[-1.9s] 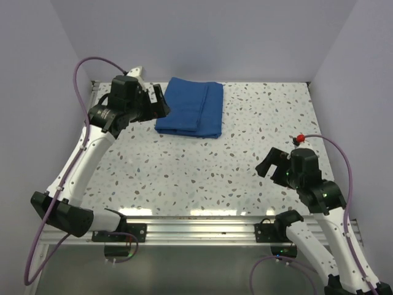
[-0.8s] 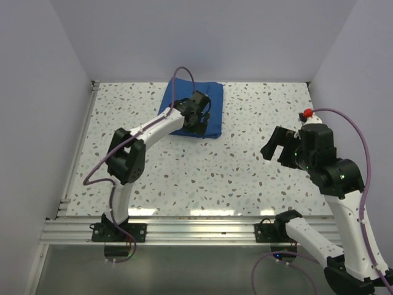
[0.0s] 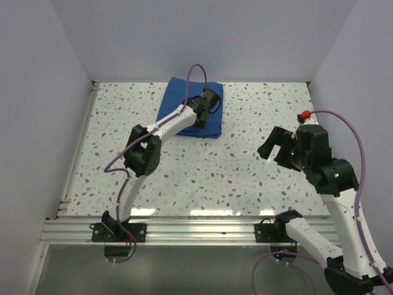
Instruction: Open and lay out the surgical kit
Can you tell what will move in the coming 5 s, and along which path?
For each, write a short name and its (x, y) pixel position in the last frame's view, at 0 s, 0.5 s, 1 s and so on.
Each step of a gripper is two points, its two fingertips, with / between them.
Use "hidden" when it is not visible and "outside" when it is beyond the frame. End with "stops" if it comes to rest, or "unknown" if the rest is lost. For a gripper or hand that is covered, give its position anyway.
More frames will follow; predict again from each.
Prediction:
blue surgical drape: (191, 108) (192, 109) (175, 109) (170, 109) (170, 109) (170, 109) (175, 109) (195, 108) (205, 114) stops
robot's left gripper: (191, 122)/(196, 124) (188, 120)/(188, 120) (80, 110)/(96, 98) (110, 131)/(128, 121) (109, 143)/(127, 132) (111, 143)/(129, 133) (115, 143)/(133, 134) (124, 143)/(143, 136) (133, 142)/(151, 136) (130, 152)/(149, 146) (131, 154)/(150, 148)
robot's right gripper: (259, 149)/(281, 157) (255, 146)/(277, 154) (236, 125)/(256, 131) (170, 116)/(189, 115) (170, 135)/(188, 132) (172, 129)/(188, 127) (185, 127)/(186, 127) (262, 112)/(270, 116) (263, 107)/(283, 115) (253, 89)/(271, 96) (268, 92)/(282, 100)

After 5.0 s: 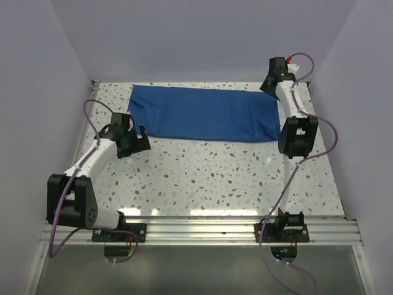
blue surgical drape: (205, 114) (205, 114) (205, 114) (205, 114) (205, 114) (203, 114) (203, 115) (209, 127) (210, 133) stops
robot's left gripper: (131, 154)/(150, 148) (132, 154)/(151, 148) (130, 155)/(149, 148) (130, 152)/(149, 146) (130, 143)/(149, 137) (127, 137)/(147, 132) (127, 132)/(147, 127) (123, 138)/(142, 130) (139, 116)/(155, 106) (156, 102)/(169, 93) (163, 97)/(163, 97)
robot's right gripper: (268, 92)/(282, 100) (264, 98)/(276, 105) (267, 98)/(276, 104) (274, 101)/(274, 101) (270, 102)/(270, 102) (230, 103)/(230, 103) (249, 137)/(249, 137) (262, 178)/(279, 186) (262, 185)/(285, 194) (261, 178)/(285, 186) (260, 176)/(284, 182)

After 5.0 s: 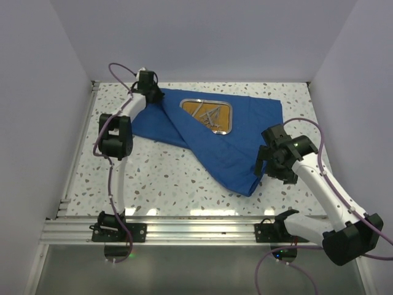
blue surgical drape: (209, 133) (209, 133) (209, 137) (204, 151) (201, 155) (201, 155) (201, 155) (201, 153) (201, 150) (200, 147) (199, 147)
steel tray with orange liner: (205, 116) (205, 116) (205, 116) (203, 119) (203, 119) (203, 119) (203, 119) (202, 117) (201, 115) (199, 113) (198, 112)
steel scissors: (210, 116) (210, 116) (210, 116) (208, 119) (208, 119) (208, 119) (208, 119) (206, 117) (205, 115) (203, 112) (203, 112)
steel tweezers: (218, 116) (218, 116) (218, 116) (216, 118) (216, 118) (216, 118) (216, 118) (215, 116) (213, 113) (211, 110) (211, 110)
steel scalpel handle: (197, 110) (197, 110) (197, 110) (194, 114) (194, 114) (194, 114) (194, 114) (193, 112) (191, 110) (189, 108) (189, 108)
flat steel tweezers: (209, 112) (209, 112) (209, 112) (207, 115) (207, 115) (207, 115) (207, 115) (205, 113) (204, 110) (202, 108) (201, 108)
robot's left gripper: (163, 97)/(163, 97) (152, 104)/(152, 104) (137, 149)/(137, 149) (123, 186)/(144, 176) (127, 172)/(147, 163) (132, 128)/(150, 121) (126, 119)/(143, 111) (123, 117)/(139, 111) (133, 113)/(133, 113) (126, 112)/(126, 112) (125, 109)/(127, 108)
robot's right gripper: (259, 176)/(284, 182) (249, 166)/(271, 172) (248, 175)/(270, 181) (257, 181)/(280, 188) (250, 167)/(273, 175) (248, 120)/(267, 130) (261, 112)/(278, 122) (273, 123)/(286, 133) (277, 124)/(277, 124) (271, 111)/(271, 111) (270, 111)/(276, 116)

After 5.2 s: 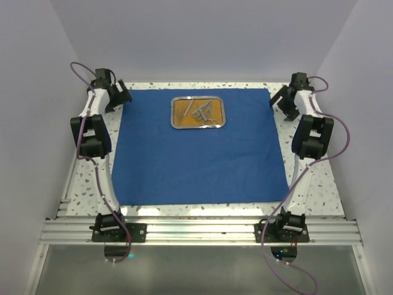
robot's left gripper: (115, 110)/(130, 101) (156, 89)/(173, 85) (195, 105)/(209, 105) (198, 112)/(210, 112) (199, 112)/(205, 112) (200, 112)/(204, 112) (202, 113)/(205, 113) (205, 114)/(208, 114) (212, 117)/(214, 117) (213, 117)/(221, 118) (215, 117)/(223, 119)
robot's right gripper: (271, 107)/(285, 119) (276, 119)/(291, 133) (270, 157)/(288, 170) (271, 162)/(289, 175) (270, 163)/(289, 176) stops

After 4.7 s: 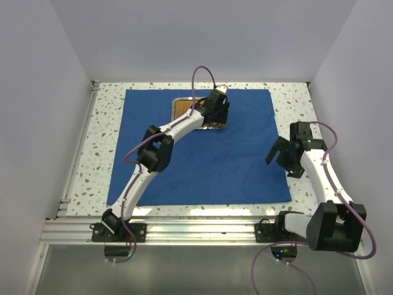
steel scissors: hidden hidden hidden (213, 113) (213, 112) (212, 112) (211, 112) (206, 112) (189, 124) (166, 152) (153, 166)
robot's left gripper: (213, 117)/(225, 119) (217, 116)/(220, 117) (215, 115)/(217, 116) (210, 96)/(221, 98) (207, 107)/(219, 109) (208, 113)/(216, 114) (212, 113)/(212, 113) (209, 111)/(209, 111) (196, 121)/(196, 121) (165, 156)/(165, 156) (153, 168)/(153, 168)
robot's right gripper: (268, 163)/(287, 174) (268, 164)/(287, 175) (267, 165)/(287, 174) (267, 164)/(287, 174) (267, 164)/(287, 174) (267, 164)/(286, 174) (266, 166)/(286, 175) (266, 165)/(286, 174) (265, 155)/(283, 165) (252, 121)/(270, 131) (242, 112)/(259, 121)

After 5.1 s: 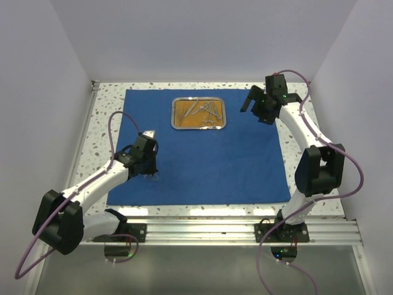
steel tweezers: (216, 111) (216, 111) (216, 111) (216, 111) (216, 111) (216, 111) (216, 111) (216, 111) (218, 111) (204, 139) (196, 159)
robot's left gripper: (153, 169)/(154, 169) (139, 179)/(160, 176) (141, 170)/(162, 168) (140, 168)/(161, 166) (139, 168)/(161, 166) (138, 165)/(159, 165) (136, 165)/(158, 165) (136, 165)/(158, 165) (136, 163)/(158, 163) (141, 148)/(162, 148) (149, 131)/(170, 131)
robot's right gripper: (242, 111)/(259, 120) (233, 101)/(249, 110) (213, 99)/(227, 102) (213, 109)/(224, 109) (212, 112)/(220, 112) (213, 111)/(217, 112) (214, 111)/(215, 111) (215, 112)/(217, 112) (218, 109)/(220, 109) (212, 129)/(214, 129) (195, 171)/(197, 171)

